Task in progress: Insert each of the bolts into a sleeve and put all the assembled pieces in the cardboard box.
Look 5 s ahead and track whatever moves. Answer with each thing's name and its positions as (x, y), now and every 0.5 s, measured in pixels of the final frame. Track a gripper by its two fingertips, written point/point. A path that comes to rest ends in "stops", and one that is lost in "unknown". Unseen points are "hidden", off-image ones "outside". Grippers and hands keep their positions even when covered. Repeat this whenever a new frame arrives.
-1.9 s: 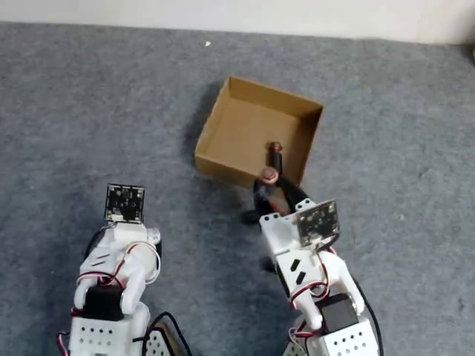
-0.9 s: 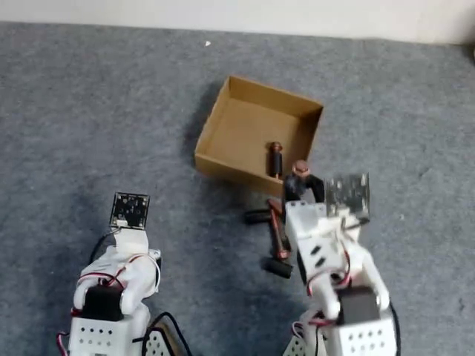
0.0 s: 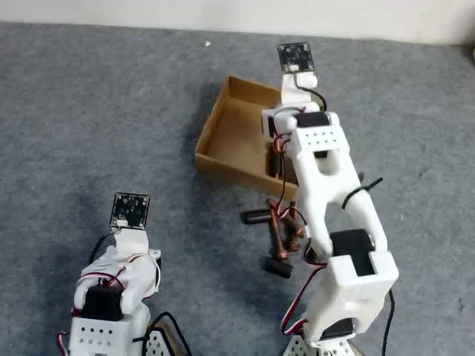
copper bolt with black sleeve: (277, 160) (259, 168) (254, 170) stops
black sleeve: (315, 252) (315, 252) (315, 252) (315, 252) (315, 252) (323, 257) (323, 257) (325, 256) (324, 246) (324, 207) (330, 191)
right gripper: (281, 136)/(298, 134) (280, 139)/(303, 135) (288, 158)/(312, 153) (298, 214)/(323, 211) (308, 243)/(332, 245) (313, 247)/(335, 251) (316, 248)/(335, 254) (318, 248)/(333, 253) (317, 239)/(333, 244) (316, 202)/(333, 205) (322, 186)/(340, 189)

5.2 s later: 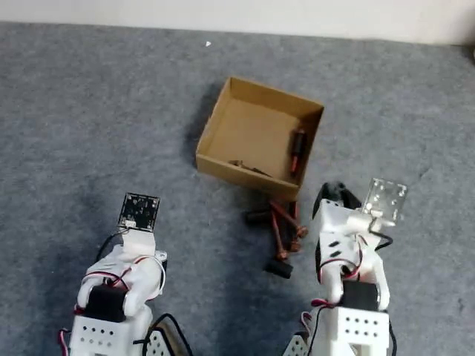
black sleeve: (335, 191) (340, 186) (364, 192) (388, 199) (403, 203) (404, 203) (405, 203) (405, 203) (402, 202) stops
left gripper: (140, 243)/(148, 245) (149, 229)/(157, 236) (188, 221)/(194, 231) (227, 212)/(231, 226) (256, 207)/(258, 224) (269, 208)/(270, 226) (283, 209)/(282, 228) (281, 208)/(280, 228) (281, 206)/(281, 225) (282, 206)/(282, 222) (282, 208)/(283, 218)
right gripper: (327, 185)/(344, 189) (331, 180)/(350, 184) (356, 186)/(374, 191) (381, 192)/(398, 198) (396, 195)/(412, 203) (397, 195)/(414, 203) (399, 195)/(415, 203) (397, 195)/(414, 203) (395, 193)/(412, 201) stops

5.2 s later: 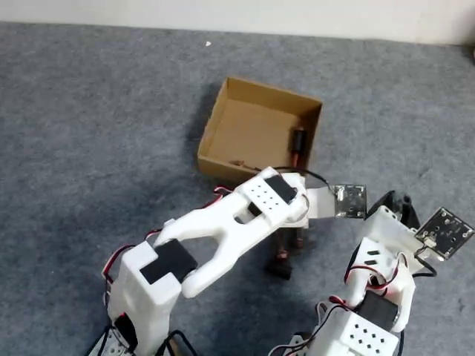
copper bolt: hidden hidden hidden (210, 182) (181, 165) (179, 154) (214, 173) (219, 176) (219, 173) (218, 170) (218, 168)
black sleeve: (400, 201) (400, 201) (349, 195) (298, 191) (260, 189) (240, 185) (239, 188) (234, 193) (232, 194) (230, 196) (226, 200)
left gripper: (283, 208)/(284, 217) (266, 202)/(267, 210) (237, 189)/(241, 197) (203, 174)/(214, 179) (172, 157)/(185, 160) (165, 145)/(179, 146) (199, 161)/(213, 162) (206, 165)/(220, 167) (206, 161)/(219, 164) (205, 158)/(219, 160) (206, 156)/(220, 157)
right gripper: (393, 193)/(410, 200) (393, 193)/(410, 200) (341, 188)/(359, 191) (289, 188)/(309, 185) (250, 188)/(269, 182) (230, 184)/(249, 175) (229, 188)/(246, 178) (224, 194)/(240, 184) (223, 196)/(239, 185) (221, 198)/(237, 186) (217, 202)/(233, 191)

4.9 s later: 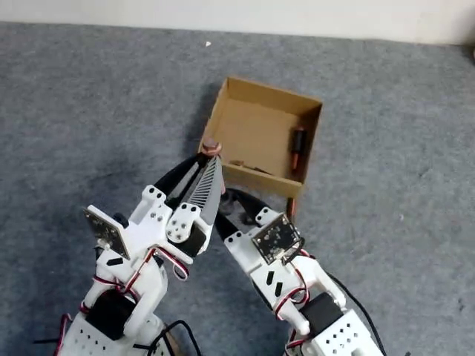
copper bolt: (217, 167) (223, 173) (229, 177) (241, 186) (253, 186) (267, 183) (281, 179) (279, 159) (278, 139) (278, 140) hidden
black sleeve: (226, 200) (226, 200) (235, 196) (243, 193) (253, 190) (266, 187) (281, 184) (279, 162) (277, 141) (281, 151) hidden
left gripper: (204, 154)/(218, 156) (212, 161)/(225, 163) (216, 168)/(229, 171) (220, 181)/(236, 186) (199, 188)/(218, 192) (170, 194)/(190, 195) (140, 199)/(159, 197) stops
right gripper: (217, 202)/(233, 191) (217, 202)/(233, 191) (226, 198)/(242, 187) (234, 194)/(251, 183) (244, 188)/(263, 179) (257, 183)/(277, 176) (272, 179)/(292, 175) (270, 157)/(290, 154) (269, 136)/(288, 132) (281, 147)/(304, 142) (267, 211)/(286, 198)

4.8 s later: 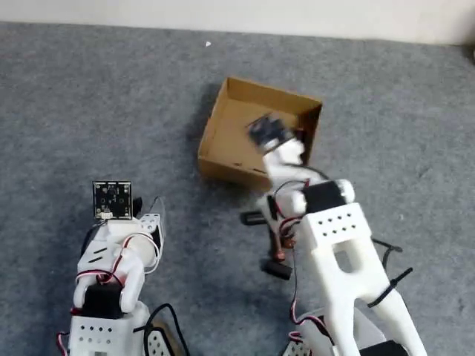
copper bolt: (278, 235) (278, 235) (276, 243) (276, 250) (276, 252) (276, 252) (276, 252) (276, 252) (276, 252) (276, 252) (269, 254)
black sleeve: (258, 217) hidden hidden (250, 208) (265, 214) (310, 205) (356, 192) (373, 194) (377, 194) stops
black sleeve: (278, 270) (278, 270) (278, 270) (276, 281) (275, 286) stops
left gripper: (140, 199)/(159, 197) (140, 199)/(159, 197) (140, 199)/(159, 197) (140, 199)/(159, 197) (140, 199)/(159, 197) (150, 208)/(170, 212) (169, 213)/(190, 221) (216, 219)/(234, 228) (265, 224)/(283, 232) (279, 222)/(298, 231) (280, 222)/(296, 230)
right gripper: (272, 204)/(292, 193) (258, 225)/(273, 208) (253, 227)/(263, 211) (250, 220)/(260, 206) (261, 222)/(274, 211) (303, 210)/(319, 207) (346, 195)/(363, 200) (363, 196)/(379, 203) (367, 195)/(382, 203) stops

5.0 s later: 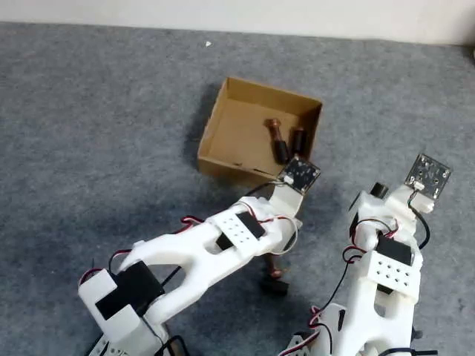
left gripper: (280, 222)/(297, 231) (278, 220)/(288, 224) (279, 216)/(288, 220) (242, 207)/(252, 208) (174, 220)/(177, 212) (173, 224)/(177, 215) (174, 225)/(181, 206) (160, 211)/(182, 203) (154, 200)/(177, 205) (158, 194)/(171, 210) (160, 191)/(166, 212)

